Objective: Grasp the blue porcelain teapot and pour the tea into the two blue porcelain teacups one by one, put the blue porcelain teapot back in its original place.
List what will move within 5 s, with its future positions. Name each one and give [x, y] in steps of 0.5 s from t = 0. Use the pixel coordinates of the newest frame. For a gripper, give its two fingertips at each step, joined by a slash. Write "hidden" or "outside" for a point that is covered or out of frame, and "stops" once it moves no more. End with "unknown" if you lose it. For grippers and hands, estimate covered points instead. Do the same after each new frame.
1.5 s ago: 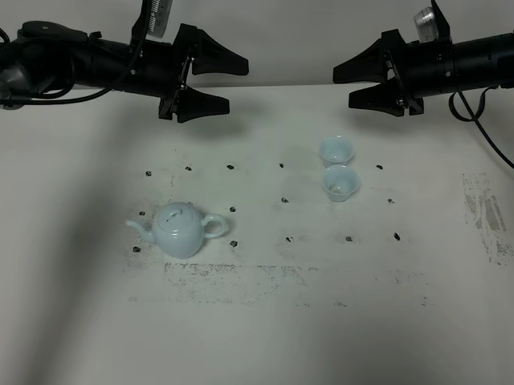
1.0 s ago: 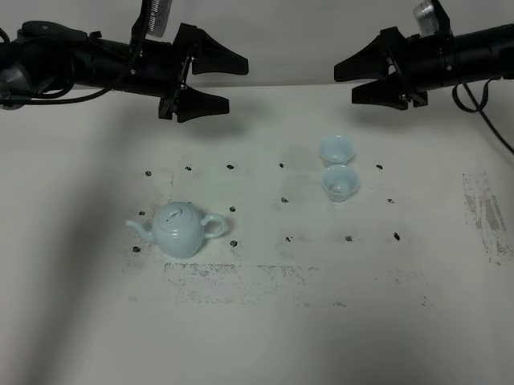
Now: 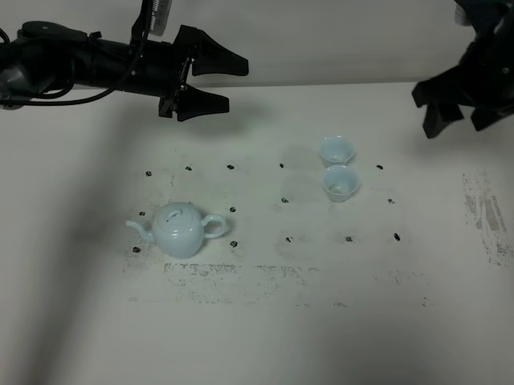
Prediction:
left gripper: [248, 68]/[229, 105] [248, 68]/[230, 105] [249, 67]/[231, 105] [241, 56]/[227, 97] [161, 37]/[145, 78] [126, 74]/[73, 84] [249, 171]/[190, 152] [279, 211]/[222, 185] [276, 231]/[222, 205] [267, 246]/[215, 220] [267, 245]/[215, 217]

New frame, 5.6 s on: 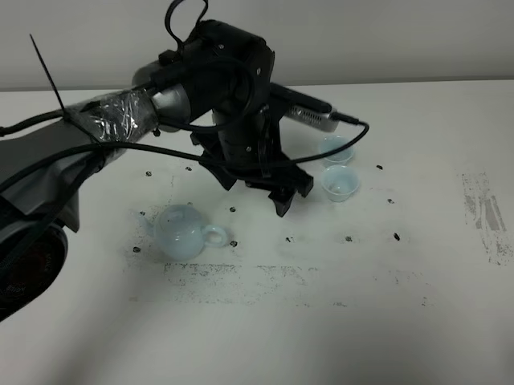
left gripper: [280, 216]/[228, 189] [260, 249]/[201, 215] [264, 244]/[207, 219] [273, 259]/[223, 233] [259, 278]/[210, 247] [248, 278]/[201, 245] [258, 279]/[210, 248] [263, 278]/[215, 247] [255, 281]/[207, 249] [251, 281]/[204, 247] [240, 298]/[193, 264]

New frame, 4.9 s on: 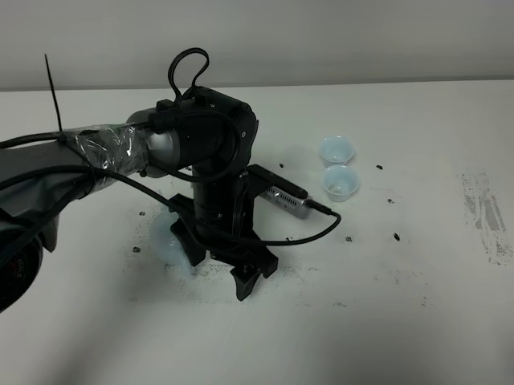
left gripper: [240, 300]/[194, 266] [238, 293]/[190, 258] [239, 248]/[180, 209] [225, 320]/[162, 286] [246, 322]/[190, 290] [239, 312]/[186, 279] [228, 312]/[176, 275] [214, 312]/[163, 273] [218, 300]/[160, 265] [182, 254]/[112, 237] [175, 279]/[108, 260]

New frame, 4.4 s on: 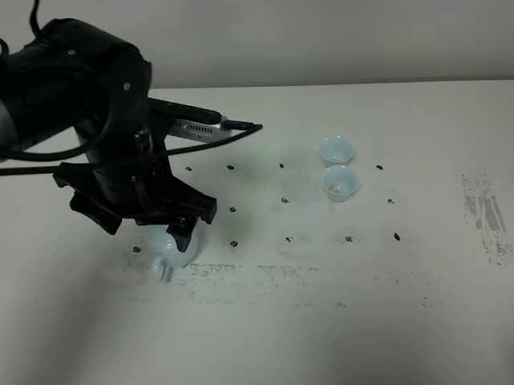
left gripper: [182, 251]/[112, 234] [176, 276]/[108, 257] [169, 300]/[104, 280] [170, 295]/[107, 276] [173, 279]/[112, 263] [180, 275]/[121, 259] [183, 284]/[129, 266] [175, 285]/[129, 269] [176, 287]/[134, 274] [177, 289]/[140, 279] [175, 285]/[141, 275]

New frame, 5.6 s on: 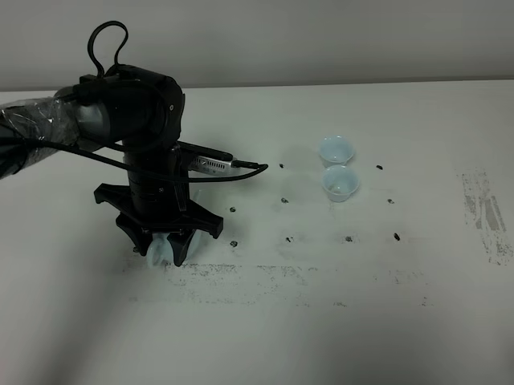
left gripper: [177, 266]/[143, 256] [177, 267]/[143, 256] [172, 279]/[137, 268] [174, 279]/[139, 268] [177, 276]/[142, 266] [171, 291]/[135, 281] [173, 286]/[138, 276] [177, 283]/[144, 272] [166, 279]/[153, 275] [165, 275]/[155, 273] [159, 261]/[149, 257]

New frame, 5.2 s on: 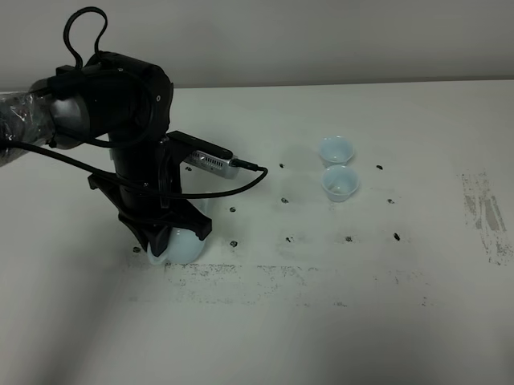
blue porcelain teapot: [181, 232] [175, 205] [199, 162] [219, 132] [229, 132] [247, 97] [270, 124] [279, 124] [288, 124] [289, 126] [296, 126]
left gripper: [157, 257]/[147, 252] [151, 228]/[141, 223] [172, 186]/[163, 181] [190, 155]/[182, 150] [200, 153]/[191, 149] [221, 124]/[214, 118] [230, 148]/[231, 137] [240, 147]/[240, 137] [249, 147]/[248, 137] [245, 148]/[249, 138] [239, 150]/[257, 132]

